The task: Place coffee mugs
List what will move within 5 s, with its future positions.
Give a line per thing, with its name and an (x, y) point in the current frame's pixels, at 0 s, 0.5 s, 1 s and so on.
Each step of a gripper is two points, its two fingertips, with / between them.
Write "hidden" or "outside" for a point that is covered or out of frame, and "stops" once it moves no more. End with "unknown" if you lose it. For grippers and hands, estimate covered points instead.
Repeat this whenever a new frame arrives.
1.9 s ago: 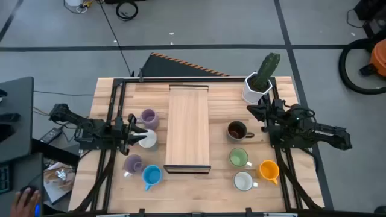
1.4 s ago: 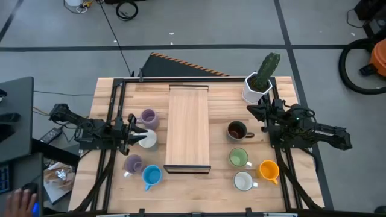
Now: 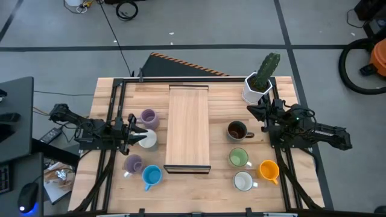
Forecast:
robot's left gripper: (148, 132)/(147, 136) (148, 132)/(147, 136) (148, 132)/(147, 136) (144, 129)/(143, 133) (144, 124)/(144, 128) (142, 130)/(143, 133) (137, 133)/(138, 137) (140, 140)/(140, 144) (138, 125)/(138, 129) (132, 118)/(133, 122) (131, 116)/(133, 120)
robot's right gripper: (247, 107)/(247, 106) (247, 107)/(247, 106) (250, 103)/(249, 102) (243, 107)/(242, 106) (231, 106)/(231, 105) (225, 111)/(225, 110) (221, 118)/(221, 116) (220, 118)/(220, 116) (220, 119)/(219, 116) stops

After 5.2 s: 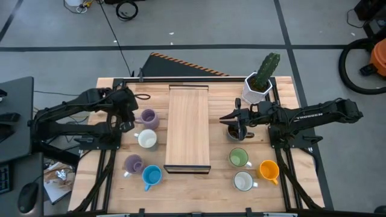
gray-blue mug with white interior: (148, 140) (148, 140) (148, 140) (148, 140) (148, 140) (148, 140) (148, 140) (148, 140) (147, 140) (148, 135) (150, 130)
robot's left gripper: (134, 115)/(135, 119) (135, 115)/(136, 118) (141, 131)/(141, 135) (143, 143)/(143, 147) (146, 141)/(146, 146) (148, 141)/(147, 150) (144, 145)/(144, 151) (146, 147)/(146, 150) (146, 149)/(146, 150) (145, 147)/(145, 148) (147, 136)/(147, 136)

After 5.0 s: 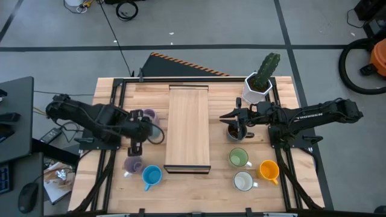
gray-blue mug with white interior: (150, 130) (157, 110) (169, 95) (173, 92) (175, 91) stops
robot's left gripper: (147, 136)/(147, 136) (154, 115)/(154, 116) (169, 100)/(169, 101) (173, 97)/(173, 98) (176, 97)/(176, 99) (181, 94)/(181, 100) (180, 85)/(180, 93) (159, 81)/(160, 87) (156, 81)/(156, 87) (163, 100)/(164, 106) (162, 116)/(162, 121)
robot's right gripper: (220, 120)/(220, 117) (220, 117)/(220, 114) (220, 117)/(220, 114) (220, 117)/(220, 114) (220, 117)/(220, 114) (220, 117)/(220, 114) (220, 117)/(220, 114) (220, 116)/(220, 113) (219, 114)/(220, 111) (222, 108)/(222, 106) (225, 113)/(225, 110)

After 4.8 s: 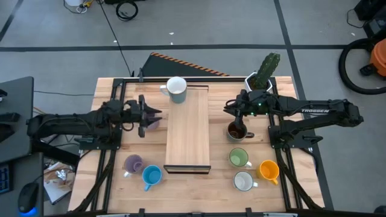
gray mug with dark interior: (238, 131) (238, 131) (238, 131) (238, 131) (238, 131) (238, 131) (236, 129) (236, 128) (233, 125) (233, 115) (232, 104)
robot's right gripper: (223, 111)/(224, 108) (227, 116)/(228, 112) (241, 128)/(243, 122) (251, 137)/(253, 132) (248, 139)/(250, 134) (247, 139)/(248, 137) (245, 137)/(246, 135) (245, 136)/(245, 135) (242, 132)/(242, 130) (243, 121)/(243, 120) (243, 110)/(244, 108)

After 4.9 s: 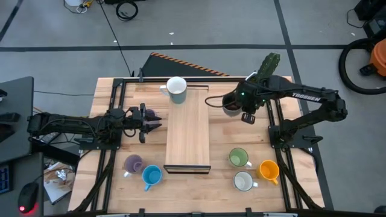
gray mug with dark interior: (233, 105) (228, 99) (211, 96) (206, 94) (202, 92) stops
robot's right gripper: (243, 111)/(244, 109) (238, 105)/(238, 103) (221, 101)/(221, 100) (212, 98)/(212, 96) (210, 98)/(210, 96) (209, 96)/(209, 93) (211, 98)/(212, 91) (220, 99)/(222, 91) (226, 115)/(228, 105) (234, 135)/(236, 126) (246, 155)/(248, 146)

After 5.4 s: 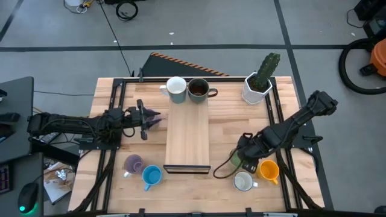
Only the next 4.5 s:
green mug: (239, 158) (239, 158) (239, 157) (239, 156) (239, 155) (238, 147) (236, 134) (226, 122) (210, 114) (201, 112)
robot's right gripper: (249, 162)/(253, 154) (248, 169)/(252, 162) (245, 167)/(249, 161) (246, 165)/(247, 163) (246, 164)/(247, 161) (246, 155)/(247, 153) (245, 143)/(246, 141) (234, 129)/(235, 126) (219, 120)/(219, 118) (213, 119)/(214, 117)

